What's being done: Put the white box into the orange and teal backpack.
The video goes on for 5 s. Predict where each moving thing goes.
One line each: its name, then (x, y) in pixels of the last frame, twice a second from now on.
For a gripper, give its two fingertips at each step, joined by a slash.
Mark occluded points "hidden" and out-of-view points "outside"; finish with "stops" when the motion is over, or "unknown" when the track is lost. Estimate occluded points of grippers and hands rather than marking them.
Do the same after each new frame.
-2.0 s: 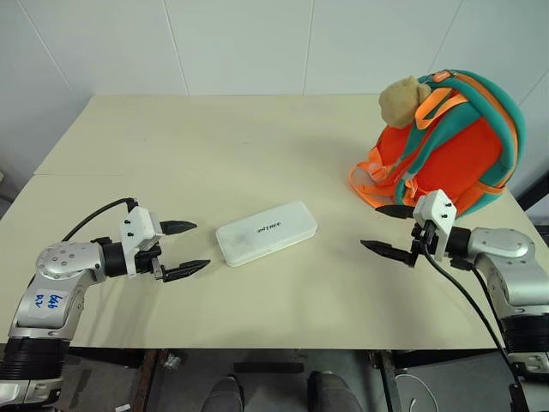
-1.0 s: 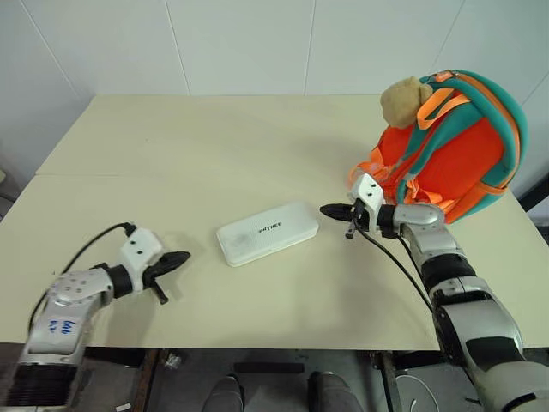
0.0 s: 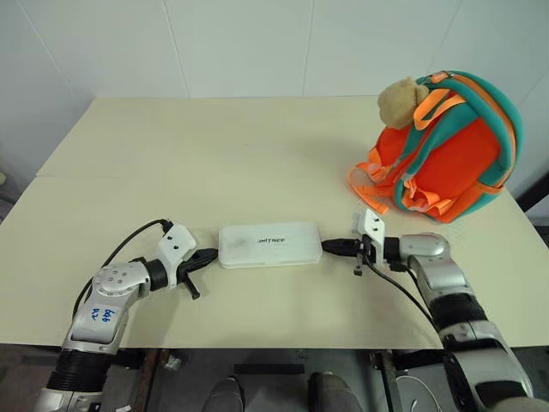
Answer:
white box: (270, 245) (292, 256) (296, 259) (296, 259) (296, 259) (284, 263) (282, 260) (286, 256) (288, 253) (286, 251) (273, 249)
orange and teal backpack: (447, 147) (447, 147) (447, 147) (447, 147) (447, 147) (447, 147) (447, 147) (447, 147) (447, 147) (445, 146) (434, 143)
tan plush zipper charm: (401, 102) (401, 102) (401, 102) (401, 102) (401, 102) (401, 102) (401, 102) (401, 102) (401, 102) (399, 101) (390, 97)
left gripper: (217, 251)/(219, 253) (234, 258)/(238, 264) (224, 257)/(236, 276) (218, 260)/(231, 273) (250, 260)/(259, 264) (267, 273)/(278, 274) (268, 266)/(277, 265) (272, 257)/(280, 255) (269, 256)/(278, 254) (265, 258)/(274, 256) (254, 257)/(262, 256)
right gripper: (321, 244)/(321, 246) (347, 256)/(345, 262) (359, 247)/(352, 269) (357, 244)/(353, 275) (347, 248)/(340, 279) (330, 241)/(324, 272) (335, 251)/(329, 281) (337, 255)/(331, 287) (342, 252)/(335, 283) (356, 237)/(346, 265) (368, 196)/(353, 218)

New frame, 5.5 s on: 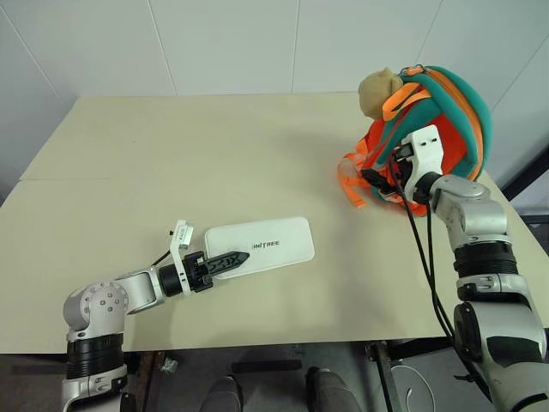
white box: (260, 247) (259, 243) (245, 239) (211, 233) (181, 218) (161, 177) (184, 175) (192, 182) (246, 176) hidden hidden
orange and teal backpack: (424, 140) (416, 137) (400, 137) (363, 141) (323, 185) (315, 196) stops
tan plush zipper charm: (380, 94) (374, 90) (354, 93) (305, 106) (275, 173) (270, 188) stops
left gripper: (243, 257)/(250, 255) (243, 252)/(250, 251) (231, 249)/(237, 246) (201, 245)/(207, 241) (173, 235)/(179, 231) (156, 206)/(160, 201) (175, 201)/(182, 201) (179, 194)/(189, 205) (235, 178)/(238, 192) (289, 170)/(289, 185) (214, 165)/(214, 208)
right gripper: (380, 155)/(361, 172) (365, 142)/(345, 154) (343, 142)/(328, 148) (307, 155)/(299, 158) (311, 226)/(306, 231) (308, 241)/(303, 246) (306, 242)/(301, 247) (308, 250)/(304, 255) (306, 250)/(301, 255) (303, 247)/(298, 252) (302, 245)/(297, 250)

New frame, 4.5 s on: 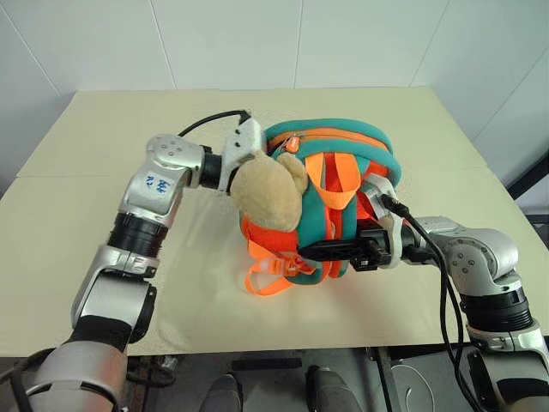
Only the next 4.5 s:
orange and teal backpack: (319, 199) (318, 199) (317, 196) (314, 196) (301, 197) (311, 194) (318, 179) (326, 183) (318, 192) (324, 195)
tan plush zipper charm: (269, 191) (268, 189) (269, 184) (236, 162) (188, 175) (225, 182) (234, 227) (241, 236) (214, 215) (232, 209)
left gripper: (289, 170)/(289, 185) (214, 165)/(214, 208) (255, 158)/(266, 211) (230, 147)/(238, 182) (186, 164)/(191, 188) (225, 174)/(230, 192) (223, 213)/(235, 236) (232, 221)/(244, 245) (208, 203)/(215, 229) (201, 237)/(215, 272)
right gripper: (303, 247)/(298, 252) (302, 245)/(297, 250) (298, 239)/(293, 243) (296, 241)/(290, 245) (294, 243)/(289, 247) (295, 236)/(290, 239) (302, 205)/(298, 206) (305, 218)/(299, 219) (310, 233)/(305, 235) (374, 227)/(364, 260)

